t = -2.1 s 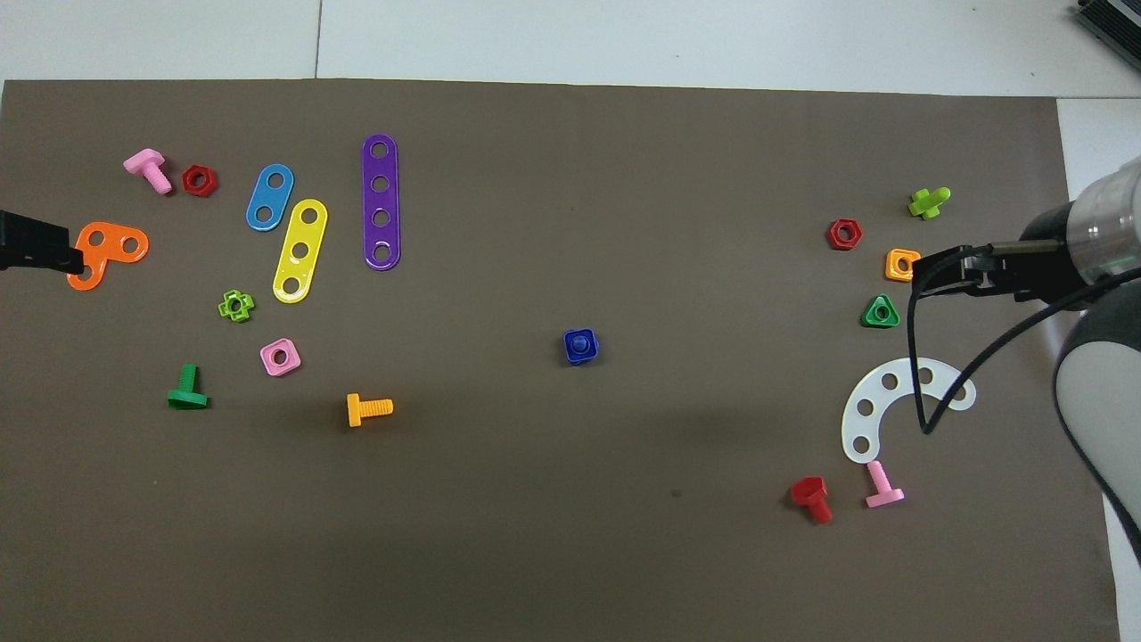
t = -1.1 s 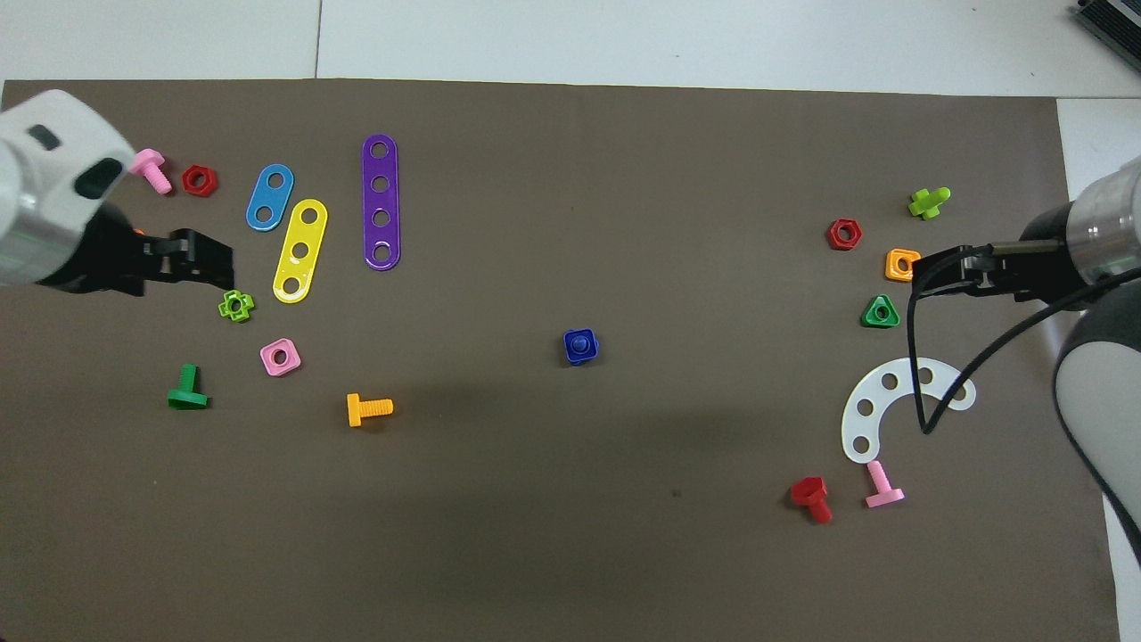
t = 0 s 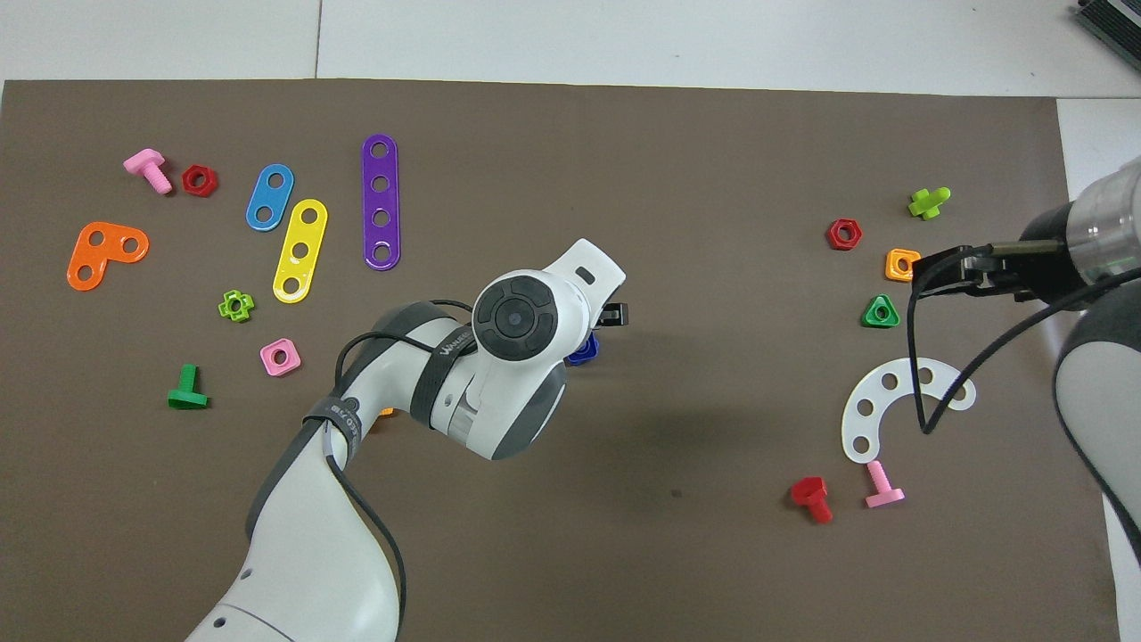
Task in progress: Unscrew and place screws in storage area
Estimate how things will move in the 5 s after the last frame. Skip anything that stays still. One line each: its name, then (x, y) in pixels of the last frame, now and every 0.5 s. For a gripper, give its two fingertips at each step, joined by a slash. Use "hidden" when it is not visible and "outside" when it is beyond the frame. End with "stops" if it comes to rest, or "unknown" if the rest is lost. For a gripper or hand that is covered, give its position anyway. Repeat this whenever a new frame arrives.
blue square nut: (579, 346) hidden hidden (548, 307) (361, 268) (314, 297) (334, 319) (344, 325) stops
robot's left gripper: (604, 313)/(545, 316) (599, 342)/(558, 343) (592, 341)/(561, 343) (558, 296)/(524, 305) (366, 256)/(330, 266) (327, 287)/(296, 294) (346, 311)/(315, 318) (350, 289)/(287, 303) (193, 301)/(125, 318) (115, 316)/(28, 328) (51, 308)/outside
robot's right gripper: (1017, 290)/(921, 288) (1017, 290)/(921, 288) (1017, 290)/(921, 288) (1017, 290)/(921, 288) (1017, 290)/(921, 288) (1017, 290)/(921, 288) (1017, 290)/(921, 288) (1017, 290)/(921, 288) (1010, 289)/(914, 290) (873, 288)/(786, 288) (691, 303)/(619, 298)

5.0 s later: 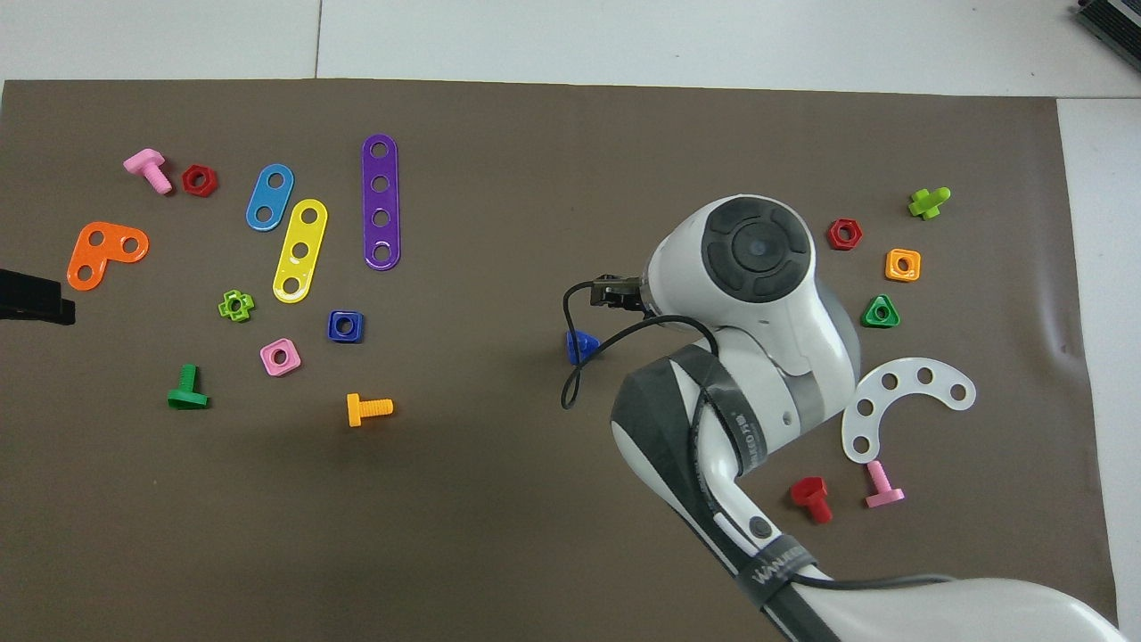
blue screw: (581, 346) (581, 346) hidden hidden hidden hidden hidden (804, 310) stops
robot's left gripper: (51, 308)/outside (57, 310)/outside (48, 282)/outside outside (0, 248)/outside (29, 265)/outside (45, 289)/outside (46, 293)/outside (29, 294)/outside stops
robot's right gripper: (696, 302)/(624, 297) (627, 336)/(564, 334) (616, 340)/(561, 340) (608, 339)/(568, 340) (598, 344)/(567, 345) (621, 328)/(608, 328) (760, 297)/(747, 296) (813, 306)/(800, 305) (831, 307)/(794, 304) (914, 275)/(838, 265) (1017, 276)/(919, 258)

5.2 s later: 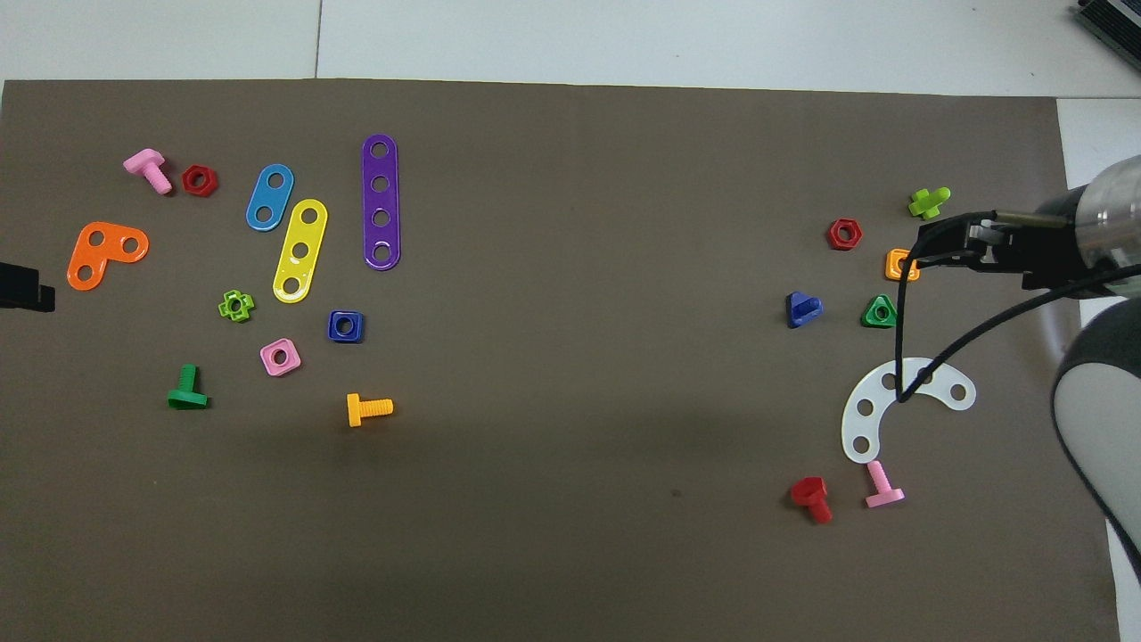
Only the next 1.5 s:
robot's right gripper: (1036, 278)/(934, 262) (1043, 297)/(939, 292) (1036, 300)/(932, 295) (1020, 306)/(919, 302)

